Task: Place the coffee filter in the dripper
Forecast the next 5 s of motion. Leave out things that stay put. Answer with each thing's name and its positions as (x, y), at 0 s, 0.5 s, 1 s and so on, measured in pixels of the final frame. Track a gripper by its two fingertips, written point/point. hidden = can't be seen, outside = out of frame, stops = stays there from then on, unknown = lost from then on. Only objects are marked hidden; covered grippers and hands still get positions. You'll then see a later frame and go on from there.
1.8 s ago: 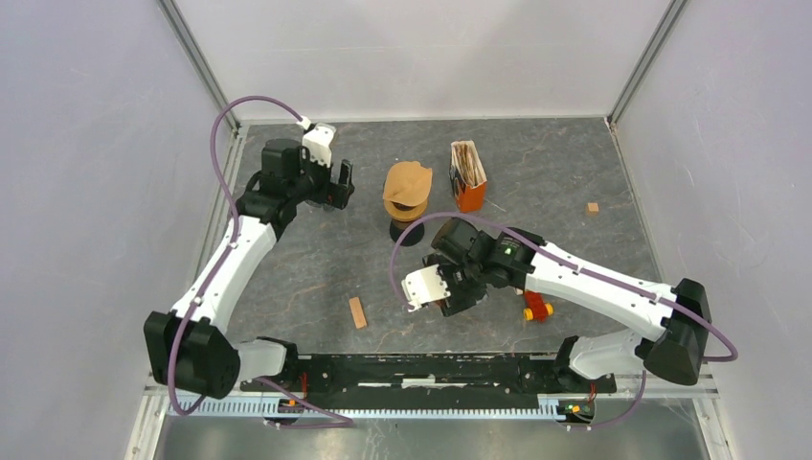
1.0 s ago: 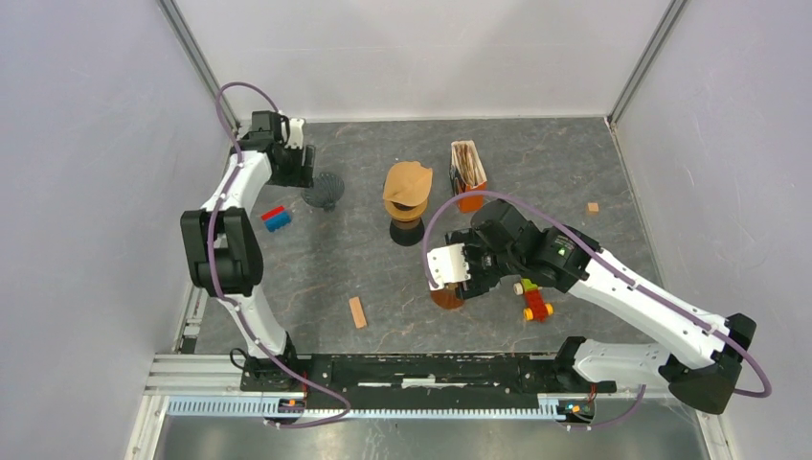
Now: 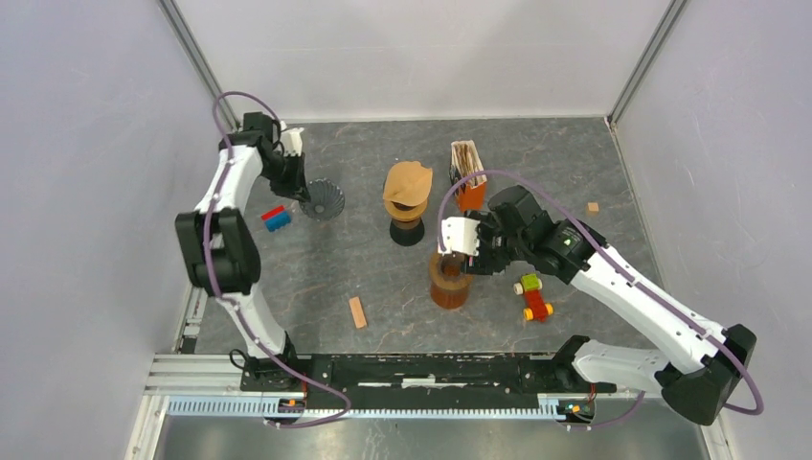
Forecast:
dark ribbed glass dripper: (322, 200) (376, 219) (430, 238) (453, 250) (454, 256) stops
robot's left gripper: (309, 199)/(309, 199) (355, 217)/(355, 217) (437, 239)/(437, 239) (444, 241)/(444, 241) (444, 247)/(444, 247) (442, 252)/(442, 252) (441, 251)/(441, 251) (436, 244)/(446, 253) (428, 236)/(441, 249) (429, 245)/(436, 252) (434, 246)/(437, 248)
robot's right gripper: (476, 261)/(477, 230) (482, 213)/(497, 185) (505, 212)/(521, 184) (483, 245)/(489, 213) (473, 249)/(476, 221) (472, 250)/(474, 223) (468, 250)/(470, 234) (466, 240)/(468, 233) (468, 243)/(471, 227) (472, 251)/(476, 234) (471, 246)/(474, 234)

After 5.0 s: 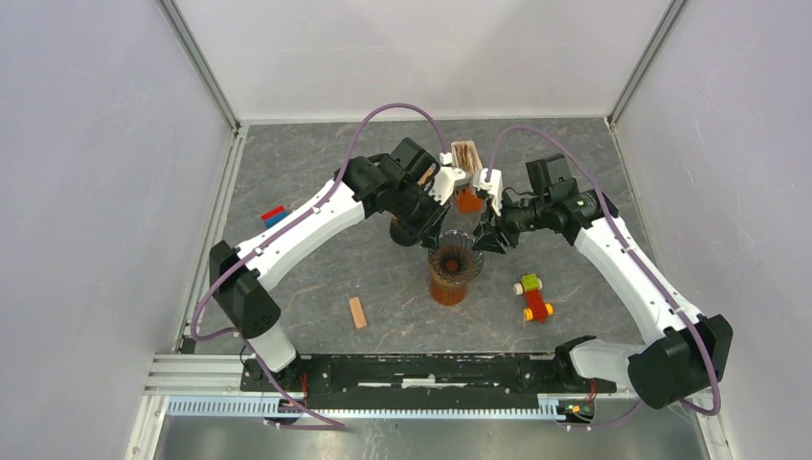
robot's left gripper: (434, 246)/(437, 248) (435, 245)/(437, 247) (435, 245)/(436, 247) (435, 245)/(437, 247) (434, 245)/(436, 247) (435, 245)/(437, 247) (436, 244)/(437, 246) (427, 242)/(435, 253) (418, 215)/(437, 241) (421, 179)/(440, 210) (428, 176)/(446, 205)
robot's right gripper: (471, 246)/(474, 234) (471, 246)/(472, 236) (468, 245)/(469, 237) (467, 245)/(469, 237) (465, 243)/(467, 236) (465, 242)/(467, 235) (464, 248)/(466, 233) (463, 246)/(468, 221) (490, 195)/(500, 181) (473, 162)/(480, 155) (467, 153)/(473, 147)

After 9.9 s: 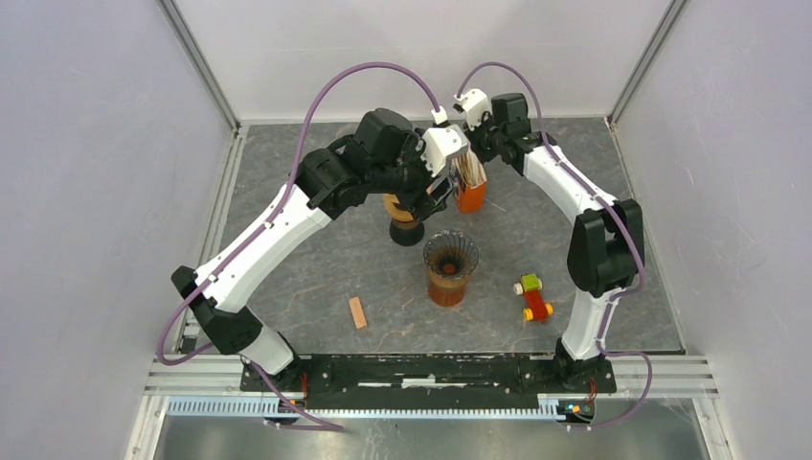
white paper coffee filter: (475, 168) (475, 158) (483, 140) (477, 151) (465, 177) (457, 190) (440, 208) (428, 233) stops
robot's left gripper: (429, 177)/(446, 207) (426, 175)/(445, 204) (403, 148)/(424, 171) (423, 130)/(440, 159) (452, 157)/(456, 190) (453, 192)/(453, 192) (426, 197)/(426, 197) (420, 237)/(420, 237) stops
robot's right gripper: (474, 147)/(474, 147) (475, 139)/(475, 139) (486, 119)/(486, 119) (487, 128)/(487, 128) (468, 167)/(468, 167) (466, 170)/(466, 170) (471, 198)/(473, 164) (455, 229)/(452, 208) (447, 217)/(445, 200) (442, 221)/(440, 203) (439, 226)/(438, 209)

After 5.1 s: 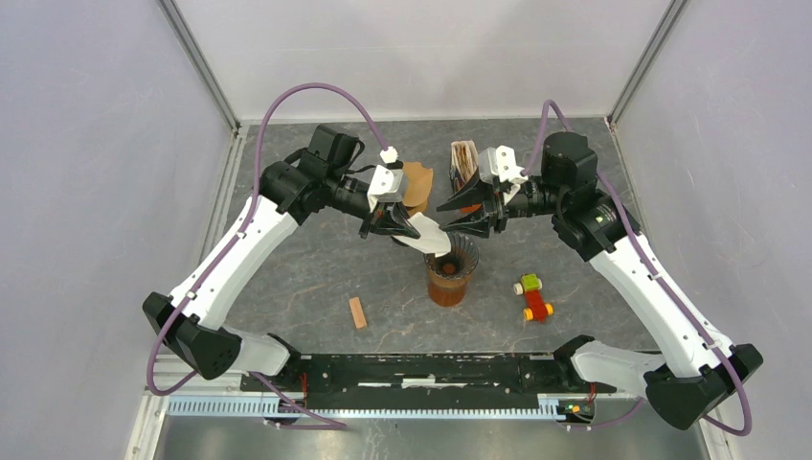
white paper coffee filter: (426, 235) (428, 231) (429, 226) (435, 202) (452, 147) (463, 134) (469, 133) (469, 130) (468, 126) (471, 127) (473, 131)
robot's left gripper: (420, 236)/(420, 236) (422, 232)/(422, 232) (424, 227)/(424, 227) (426, 213)/(424, 222) (409, 125)/(430, 155) (432, 119)/(460, 126) (443, 114)/(474, 117) (450, 120)/(475, 122) (453, 123)/(470, 124) (459, 127)/(475, 128) (463, 132)/(479, 134)
robot's right gripper: (439, 226)/(437, 209) (438, 226)/(437, 210) (438, 231)/(437, 220) (439, 226)/(439, 226) (462, 151)/(462, 151) (469, 139)/(469, 139) (475, 135)/(475, 135) (475, 135)/(475, 135) (478, 134)/(478, 134) (480, 138)/(480, 138) (484, 140)/(484, 140)

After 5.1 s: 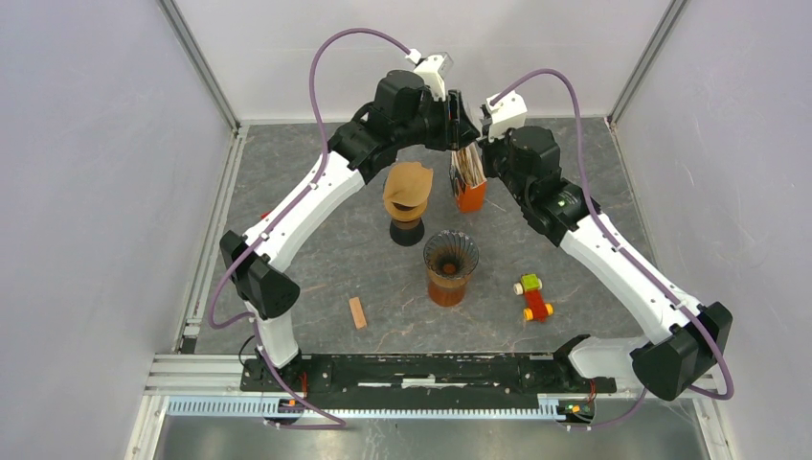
white paper coffee filter: (473, 132) (472, 132) (472, 132) (472, 132) (476, 136) (475, 138) (473, 141) (474, 143) (477, 144) stops
robot's left gripper: (463, 133)/(480, 135) (467, 132)/(477, 133) (474, 131)/(479, 131) (478, 134)/(478, 134) (471, 137)/(471, 137) (466, 136)/(466, 136) (473, 142)/(473, 142) (477, 148)/(477, 148) (468, 144)/(484, 151) (470, 149)/(487, 156) (477, 144)/(482, 146)

